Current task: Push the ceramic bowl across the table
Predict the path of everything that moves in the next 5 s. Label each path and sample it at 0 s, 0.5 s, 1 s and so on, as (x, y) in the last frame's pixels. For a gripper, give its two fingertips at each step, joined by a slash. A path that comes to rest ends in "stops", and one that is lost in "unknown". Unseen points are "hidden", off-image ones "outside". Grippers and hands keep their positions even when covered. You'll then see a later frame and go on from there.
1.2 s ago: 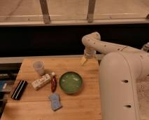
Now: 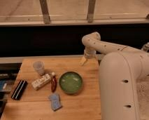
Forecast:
green ceramic bowl: (71, 83) (71, 83) (71, 83) (71, 83) (71, 83) (71, 83) (69, 83) (66, 84) (64, 85) (62, 85) (60, 86)
dark red pepper: (54, 84) (54, 84) (54, 84) (54, 84) (54, 84) (54, 84) (53, 84) (53, 85) (50, 85) (48, 85) (46, 84)
robot's right gripper: (82, 66)/(94, 60) (84, 65)/(93, 61) (87, 64)/(89, 63) (89, 66)/(89, 65) (88, 74)/(89, 74) (89, 79)/(90, 79) (86, 82)/(86, 81) (79, 80)/(80, 79) (77, 81)/(78, 81) (75, 80)/(75, 80) (74, 80)/(74, 80)

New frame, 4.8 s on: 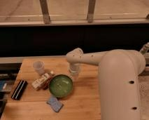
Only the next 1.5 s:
green ceramic bowl: (61, 86) (60, 87) (55, 90) (48, 93)
blue sponge: (55, 104) (55, 104) (53, 106) (52, 109)
dark red pepper: (47, 84) (46, 84) (44, 84) (43, 84)
robot's right gripper: (73, 80)/(74, 80) (74, 81)/(74, 80) (71, 85)/(71, 85) (65, 90)/(65, 89)

